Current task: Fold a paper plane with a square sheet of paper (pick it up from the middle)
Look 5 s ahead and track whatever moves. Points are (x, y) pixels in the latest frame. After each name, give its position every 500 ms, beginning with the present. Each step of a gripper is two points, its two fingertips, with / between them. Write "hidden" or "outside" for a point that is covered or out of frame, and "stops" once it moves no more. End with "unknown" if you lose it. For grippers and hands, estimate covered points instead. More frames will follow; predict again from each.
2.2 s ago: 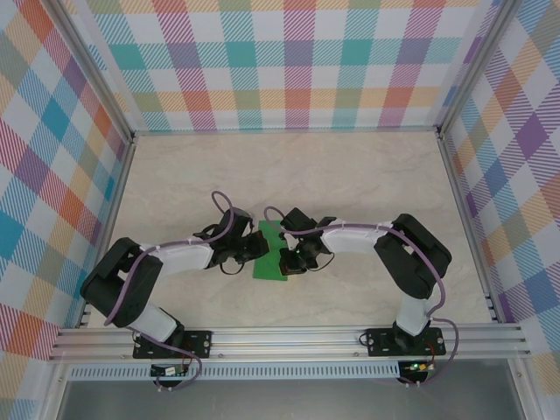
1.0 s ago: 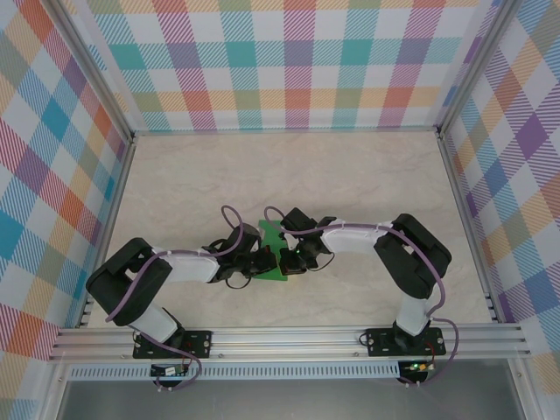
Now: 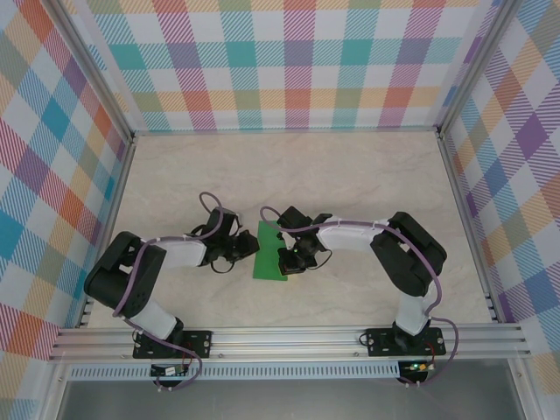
robot's left gripper: (256, 248)/(257, 247) (250, 234)/(252, 233) (265, 252)/(265, 252) (265, 252)/(265, 252) (265, 252)/(265, 252) (264, 252)/(264, 252) (258, 247)/(267, 242) (242, 257)/(260, 245) (253, 259)/(268, 247) (263, 256)/(271, 249) (268, 253)/(273, 249)
robot's right gripper: (286, 275)/(286, 274) (284, 273)/(285, 273) (284, 272)/(284, 272) (274, 263)/(274, 263) (273, 266)/(273, 266) (289, 284)/(290, 284) (284, 253)/(295, 254) (278, 250)/(287, 251) (282, 251)/(283, 251) (285, 251)/(286, 251) (285, 250)/(291, 250)

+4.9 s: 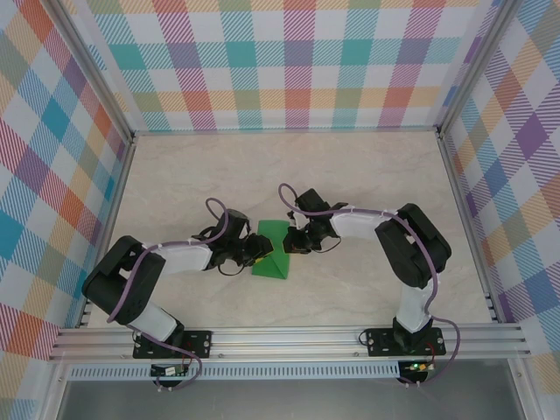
green sheet of paper: (272, 249) (271, 250) (264, 233) (239, 226) (240, 230) (251, 234) (263, 238) (290, 245) (297, 249) stops
robot's left gripper: (266, 254)/(272, 250) (271, 252)/(272, 251) (261, 227)/(261, 227) (235, 221)/(235, 221) (255, 237)/(255, 237) (267, 247)/(271, 248) (267, 249)/(276, 251) (295, 256)/(311, 256) (302, 237)/(325, 235) (233, 241)/(262, 230) (222, 247)/(250, 234)
robot's right gripper: (286, 251)/(288, 251) (295, 225)/(316, 227) (320, 224)/(346, 228) (337, 225)/(369, 231) (344, 226)/(376, 233) (345, 227)/(377, 234) (335, 220)/(366, 228) (326, 220)/(354, 230) (331, 215)/(358, 226) (297, 231)/(315, 236) (286, 239)/(301, 242)

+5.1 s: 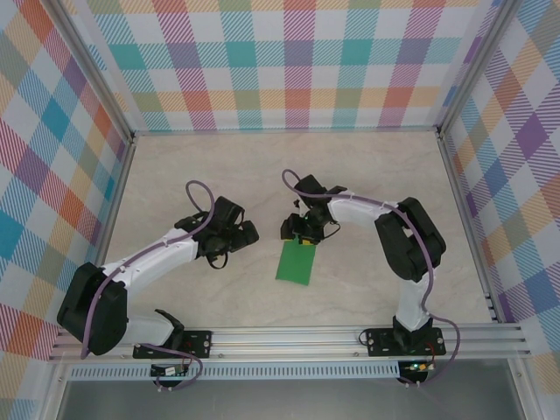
green sheet of paper: (297, 254) (291, 252) (285, 251) stops
robot's left gripper: (222, 249)/(250, 236) (226, 250)/(252, 237) (263, 241)/(270, 237) (273, 239)/(275, 238) (271, 242)/(273, 241) (271, 242)/(272, 241) (271, 242)/(272, 241) (271, 242)/(272, 241) (271, 242)/(272, 241) (275, 245)/(277, 244) (276, 248)/(277, 248)
robot's right gripper: (284, 239)/(299, 242) (270, 241)/(282, 241) (290, 229)/(307, 234) (301, 251)/(316, 259) (300, 260)/(311, 266) (297, 270)/(308, 275) (293, 272)/(302, 277) (295, 268)/(303, 272) (293, 266)/(300, 270) (304, 272)/(304, 272) (305, 264)/(305, 264)

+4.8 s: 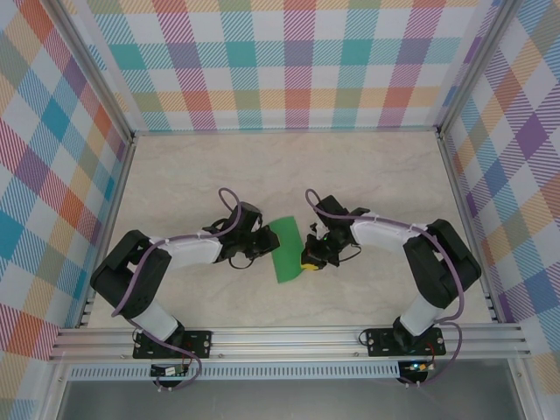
robot's left gripper: (277, 245)/(279, 244) (277, 250)/(278, 250) (278, 247)/(279, 247) (277, 235)/(278, 235) (275, 238)/(276, 238) (275, 238)/(276, 238) (275, 238)/(276, 238) (276, 238)/(276, 238) (276, 238)/(276, 238) (276, 238)/(276, 238) (263, 236)/(265, 235)
robot's right gripper: (303, 266)/(303, 266) (303, 263)/(303, 263) (292, 260)/(292, 260) (285, 251)/(285, 251) (284, 252)/(284, 252) (284, 255)/(285, 255) (284, 255)/(284, 255) (281, 254)/(282, 254) (282, 255)/(282, 255) (282, 255)/(282, 255) (278, 252)/(283, 255)

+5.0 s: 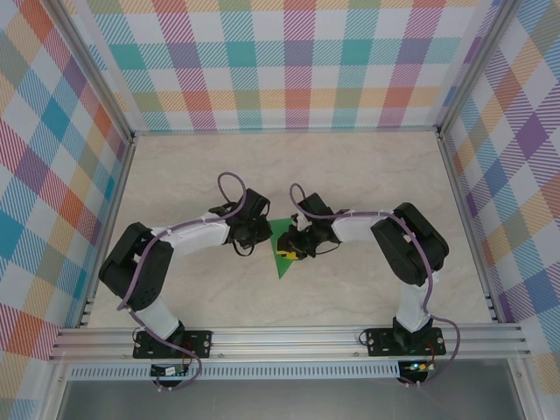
robot's left gripper: (263, 235)/(265, 235) (264, 241)/(266, 241) (278, 250)/(278, 250) stops
robot's right gripper: (278, 252)/(283, 255) (278, 251)/(283, 254) (283, 254)/(283, 254) (283, 254)/(283, 254) (284, 250)/(284, 250) (291, 251)/(291, 251) (308, 242)/(308, 242) (292, 249)/(292, 249) (307, 245)/(307, 245) (295, 243)/(295, 243) (294, 250)/(294, 250)

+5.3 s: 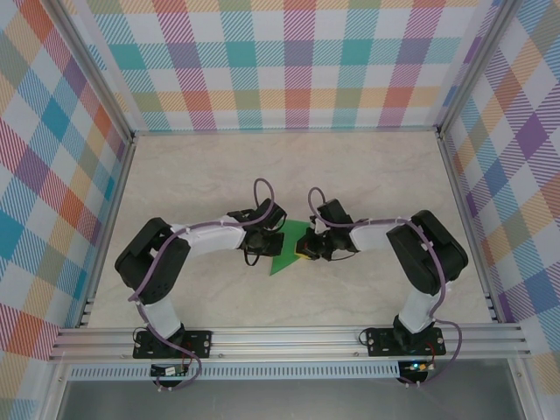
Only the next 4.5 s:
robot's left gripper: (274, 249)/(274, 249) (282, 250)/(282, 250) (289, 255)/(289, 255) (289, 261)/(289, 261) (278, 261)/(278, 261) (272, 263)/(272, 263) (275, 257)/(275, 257) (286, 261)/(286, 261) (281, 265)/(281, 265) (265, 269)/(265, 269)

